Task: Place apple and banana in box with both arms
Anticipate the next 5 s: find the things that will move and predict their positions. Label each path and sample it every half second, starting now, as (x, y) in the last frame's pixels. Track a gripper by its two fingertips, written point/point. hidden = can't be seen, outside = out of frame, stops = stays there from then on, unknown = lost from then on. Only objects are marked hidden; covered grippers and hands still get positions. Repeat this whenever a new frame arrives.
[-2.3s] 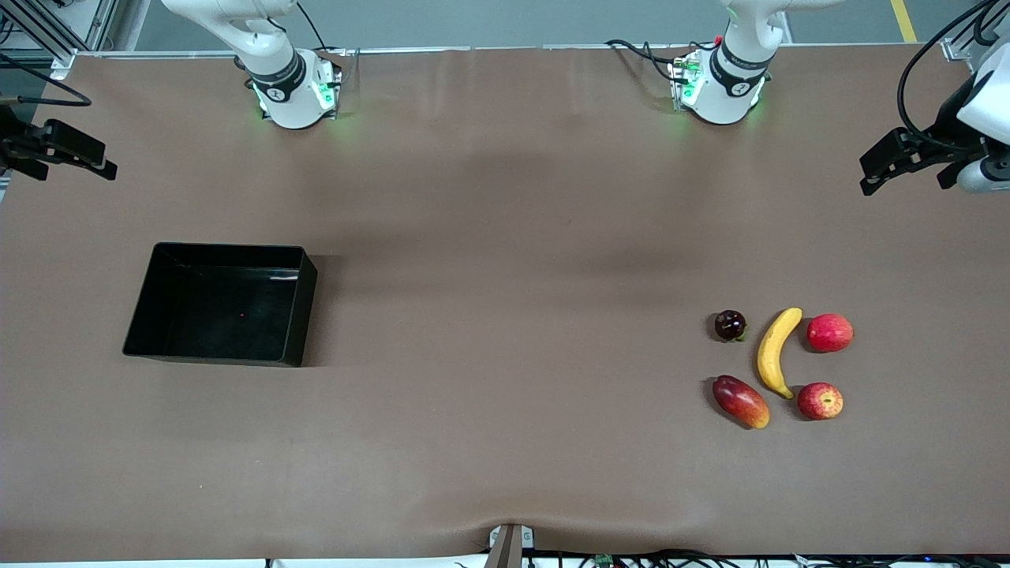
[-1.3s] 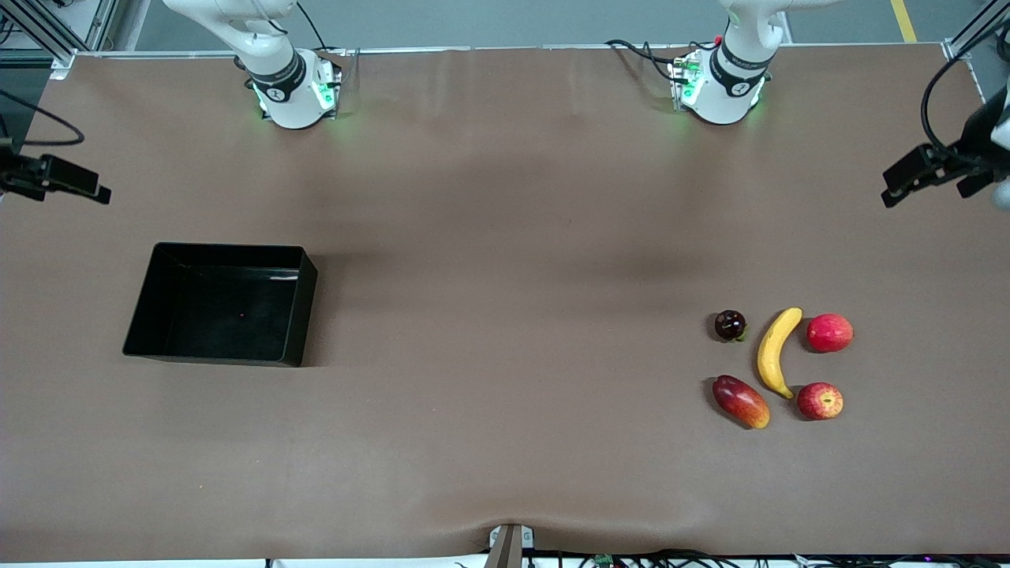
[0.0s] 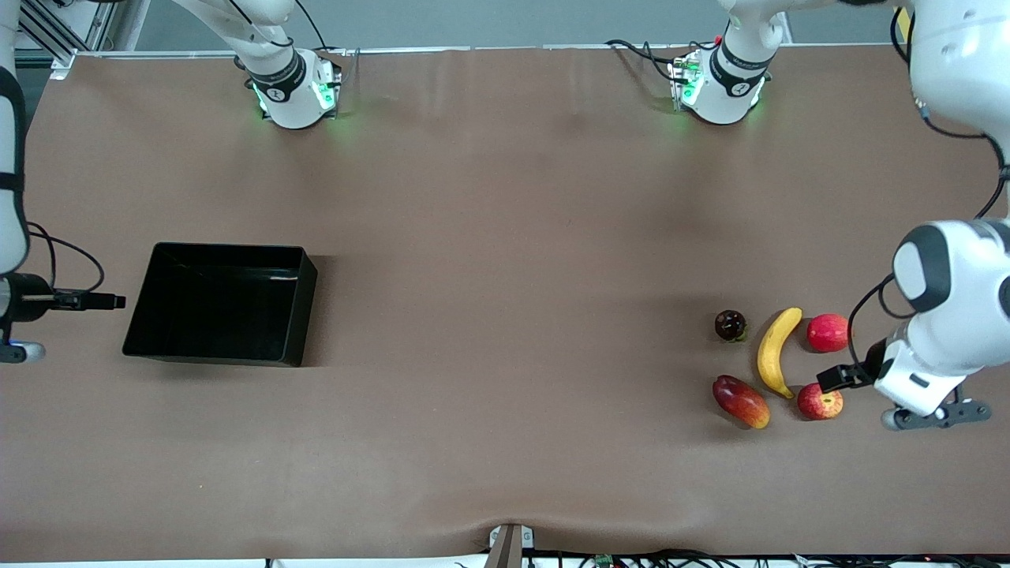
black box: (221, 305) (221, 305) (218, 305) (230, 304) (245, 303) (260, 303) (347, 310) (435, 305) (497, 299) (521, 299) (524, 300)
red-yellow apple: (819, 401) (819, 401) (819, 401) (820, 402) (822, 404) (824, 405) (829, 389) (815, 360) (789, 324) (738, 298) (658, 287)
robot's left gripper: (824, 389)/(875, 382) (820, 407)/(869, 407) (811, 400)/(861, 413) (803, 394)/(850, 411) (805, 396)/(852, 412) (810, 400)/(843, 411) (825, 387)/(863, 396) (791, 360)/(829, 360) (776, 323)/(813, 319) (723, 296)/(758, 286) (644, 291)/(675, 278)
robot's right gripper: (77, 299)/(120, 302) (101, 305)/(141, 304) (139, 300)/(150, 299) (145, 297)/(148, 297) (146, 294)/(148, 293) (180, 301)/(182, 301) (269, 303)/(272, 303) (359, 300)/(362, 301) (424, 295)/(427, 295) (444, 296)/(455, 297) (380, 293)/(424, 298)

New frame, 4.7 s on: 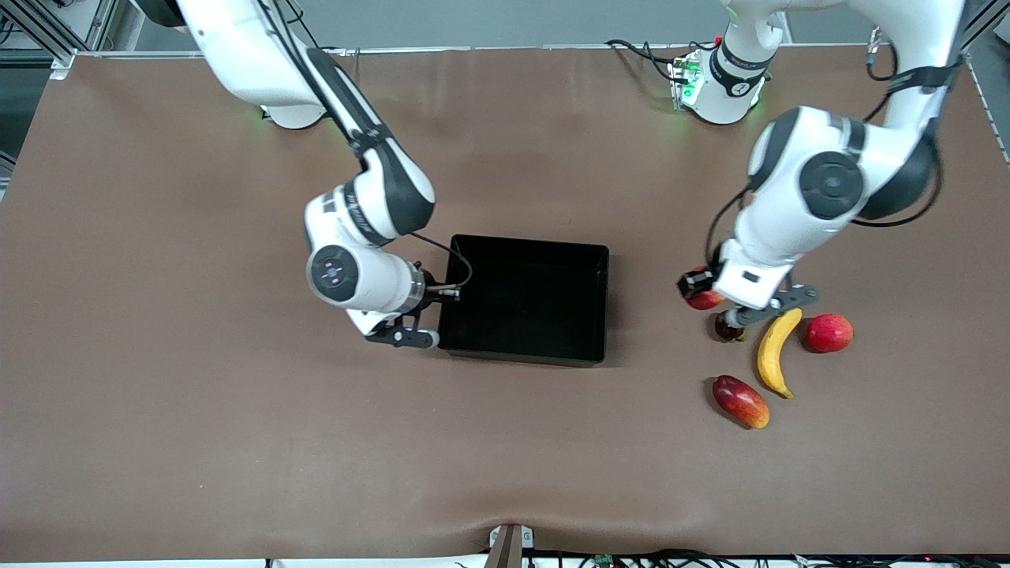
red-yellow apple: (705, 292) (617, 282) (578, 287) hidden hidden hidden hidden (555, 278) stops
robot's left gripper: (687, 294)/(720, 283) (600, 283)/(630, 269) (559, 288)/(589, 277) (546, 285)/(575, 275) (543, 281)/(571, 272) (529, 284)/(569, 272) (555, 302)/(599, 288) (615, 306)/(665, 294) (707, 317)/(761, 319) (766, 322)/(817, 338) (780, 332)/(826, 352)
robot's right gripper: (432, 294)/(457, 296) (316, 297)/(361, 308) (136, 287)/(189, 297) (53, 230)/(111, 235) (67, 199)/(124, 203) (47, 203)/(110, 202) stops

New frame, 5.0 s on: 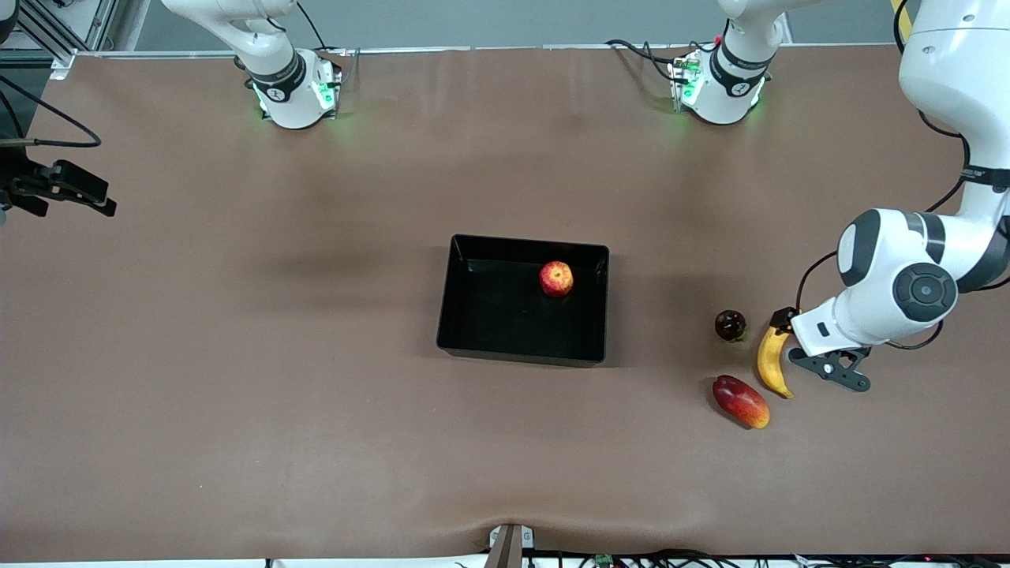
yellow banana: (775, 352) (775, 352) (775, 352) (781, 355) (777, 358) (745, 344) (679, 330) (605, 318) (546, 309) (527, 308) (508, 307)
robot's left gripper: (779, 332)/(825, 351) (769, 328)/(810, 347) (763, 335)/(797, 350) (767, 341)/(783, 348) (763, 341)/(778, 349) (735, 323)/(752, 331) (654, 310)/(672, 315) (576, 296)/(594, 301) (521, 293)/(539, 298) (494, 291)/(511, 295) (483, 292)/(499, 297)

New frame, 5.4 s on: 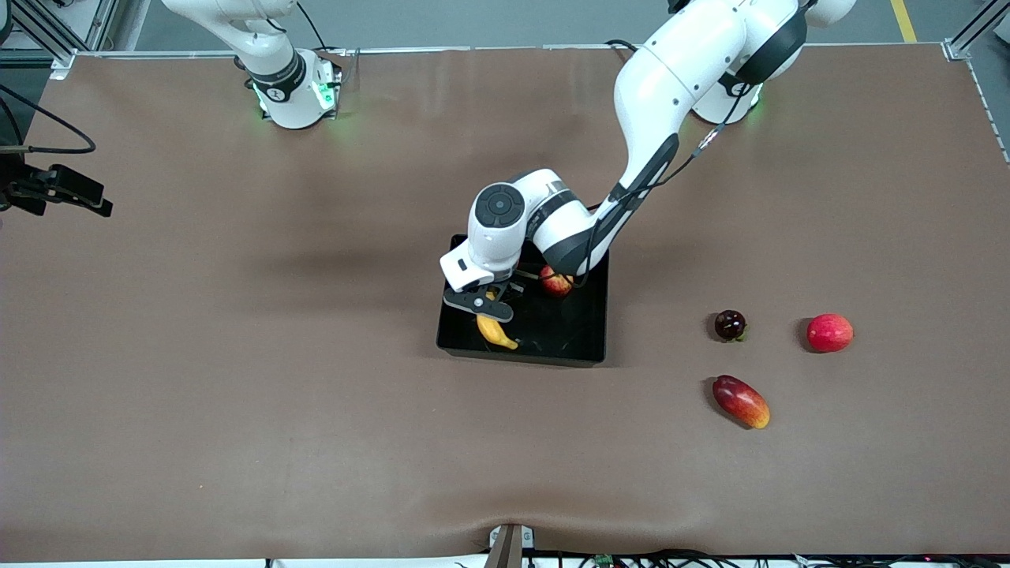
robot's left gripper: (479, 296)/(494, 301) (482, 296)/(497, 300) (476, 295)/(503, 303) (487, 304)/(532, 313) (597, 312)/(652, 313) (712, 298)/(775, 288) (785, 260)/(854, 245) (814, 232)/(884, 220) (829, 198)/(898, 191) (824, 187)/(893, 181) (828, 184)/(896, 181)

